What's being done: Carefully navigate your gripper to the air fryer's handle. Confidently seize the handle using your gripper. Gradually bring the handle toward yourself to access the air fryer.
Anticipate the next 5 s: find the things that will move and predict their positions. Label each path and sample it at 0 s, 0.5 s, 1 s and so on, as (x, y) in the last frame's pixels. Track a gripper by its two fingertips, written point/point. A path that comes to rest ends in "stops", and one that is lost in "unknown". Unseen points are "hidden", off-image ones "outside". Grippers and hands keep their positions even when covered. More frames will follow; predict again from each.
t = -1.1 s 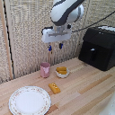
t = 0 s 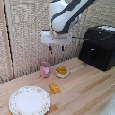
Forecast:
gripper: (62, 50)/(52, 50) (65, 51)/(56, 50) (69, 53)/(61, 51) (76, 53)/(70, 50) (83, 54)/(77, 51) (89, 55)/(82, 52) (93, 55)/(86, 52) (96, 54)/(88, 51) (97, 54)/(89, 51) (95, 54)/(91, 53) (95, 55)/(91, 54)

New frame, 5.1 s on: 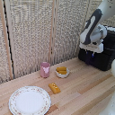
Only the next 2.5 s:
black air fryer drawer: (96, 55) (95, 56) (94, 56) (93, 57) (91, 57) (88, 60)
gripper: (94, 56)/(90, 55) (91, 57)/(88, 56) (88, 58)/(84, 57) (87, 58)/(84, 57) (86, 59)/(82, 58) (80, 63)/(77, 62)

